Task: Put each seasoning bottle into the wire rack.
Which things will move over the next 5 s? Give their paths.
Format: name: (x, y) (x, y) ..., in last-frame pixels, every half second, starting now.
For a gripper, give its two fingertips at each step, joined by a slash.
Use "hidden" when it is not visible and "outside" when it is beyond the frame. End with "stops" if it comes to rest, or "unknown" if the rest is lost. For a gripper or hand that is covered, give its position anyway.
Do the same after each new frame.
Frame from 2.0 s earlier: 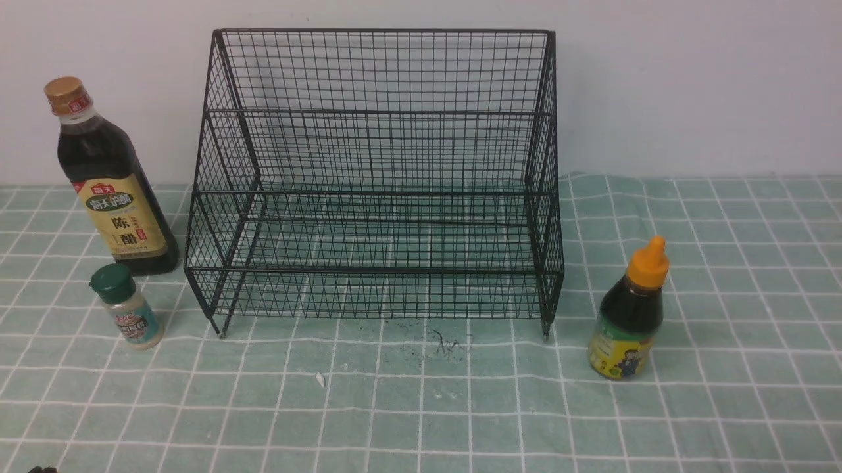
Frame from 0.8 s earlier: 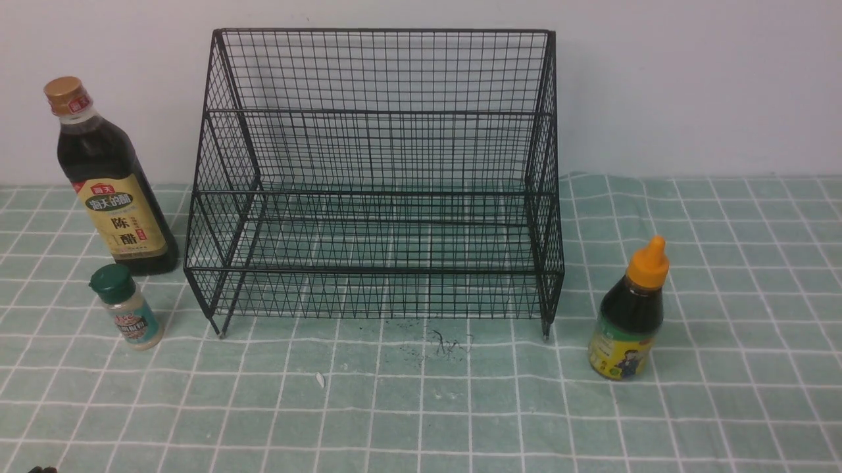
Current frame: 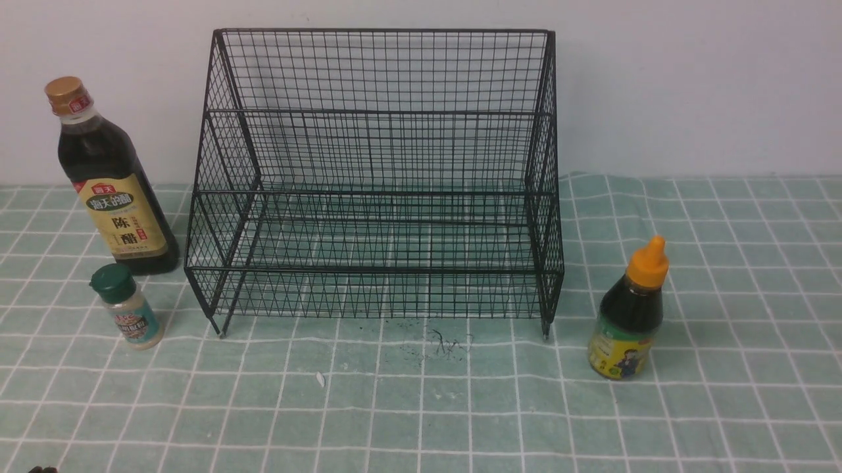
orange-capped sauce bottle: (630, 315) (630, 315) (630, 315) (647, 304) (651, 287) (585, 265) (520, 244) (509, 239) stops
robot's right gripper: outside (806, 232)/(808, 232) (652, 223)/(696, 213) (623, 285)/(659, 278) (644, 233)/(678, 222) (510, 133)/(542, 117) (483, 200)/(511, 186) (504, 187)/(545, 171) outside outside outside

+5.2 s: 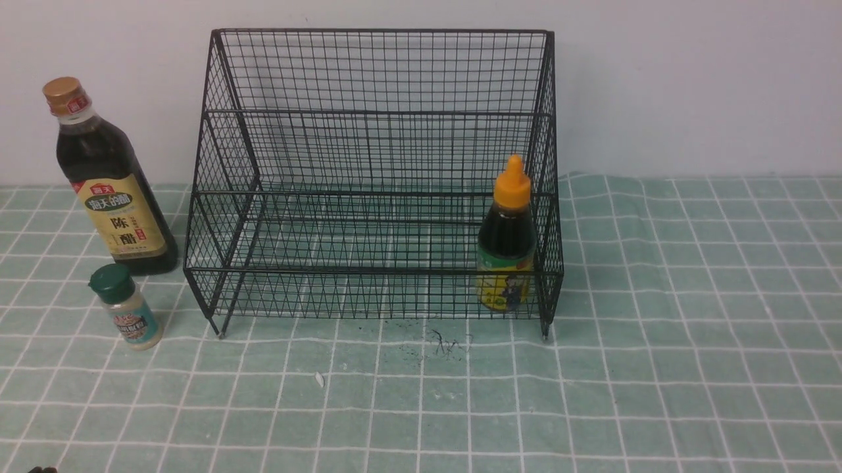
small green-capped shaker: (126, 306) (126, 306) (126, 306) (126, 306) (126, 306) (126, 306) (126, 306) (126, 306) (126, 306) (96, 282) (128, 225)
robot's left gripper: outside outside outside outside outside (40, 368)/(40, 368) (76, 362)/(76, 362) (50, 257)/(87, 255) (69, 269)/(136, 265) (92, 282)/(128, 280) (25, 140)/(72, 138)

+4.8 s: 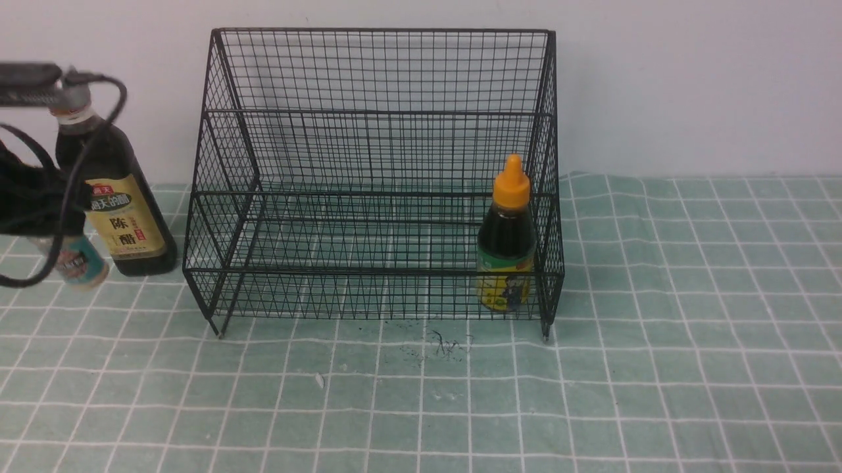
small green-capped shaker: (67, 247) (220, 193) (242, 227) (264, 260) stops
tall dark vinegar bottle: (112, 184) (112, 184) (112, 184) (112, 184) (112, 184) (112, 184) (109, 185) (105, 187) (38, 92) (96, 52) (216, 63)
robot's left gripper: (32, 215)/(76, 213) (189, 144)/(229, 148) (258, 218)/(291, 223) (256, 230)/(302, 238) (146, 36)/(150, 36) (36, 68)/(60, 67) (27, 57)/(104, 57) (64, 86)/(102, 86) outside outside outside

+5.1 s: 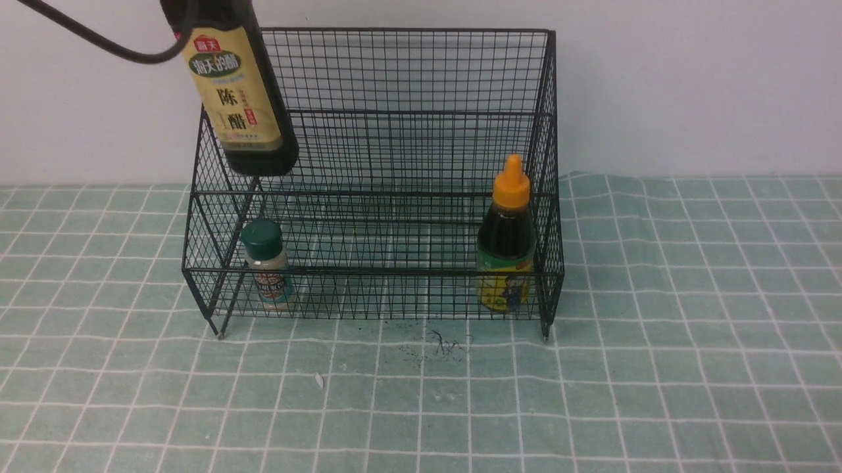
tall dark vinegar bottle: (233, 66) (254, 138) (261, 146) (268, 149) stops
robot's left gripper: outside outside (223, 8)/(267, 3) outside (210, 73)/(210, 73) (272, 146)/(272, 146) (266, 154)/(266, 154) (254, 151)/(254, 151) (119, 62)/(119, 62) outside outside

